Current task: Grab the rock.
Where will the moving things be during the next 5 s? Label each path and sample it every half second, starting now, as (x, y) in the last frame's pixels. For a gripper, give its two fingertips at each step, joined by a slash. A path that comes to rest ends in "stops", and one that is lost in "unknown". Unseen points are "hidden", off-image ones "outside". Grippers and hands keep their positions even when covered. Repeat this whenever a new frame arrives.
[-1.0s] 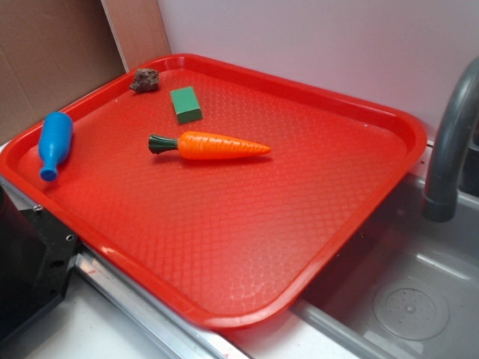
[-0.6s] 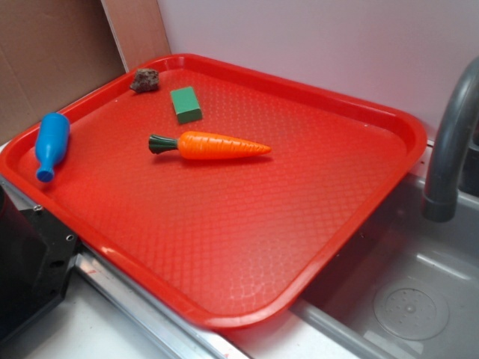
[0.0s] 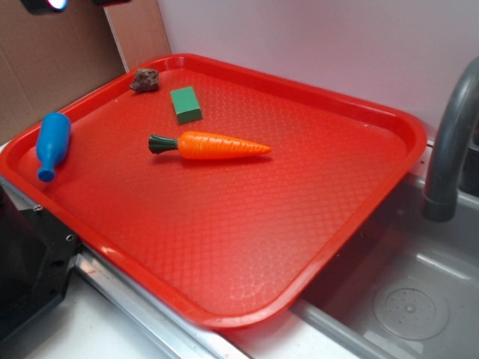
brown rock: (145, 80) (145, 80) (145, 80) (145, 80) (144, 81) (143, 83) (141, 91) (140, 91) (138, 91) (136, 68) (135, 32)
robot's right gripper: (64, 14)/(118, 6) (89, 19)/(141, 11) (88, 23)/(140, 15) (110, 49)/(158, 44) (140, 70)/(183, 66) (125, 77)/(172, 76) (109, 75)/(156, 73) (107, 90)/(153, 87) (120, 99)/(161, 97) (119, 102)/(158, 100) (105, 39)/(148, 39)

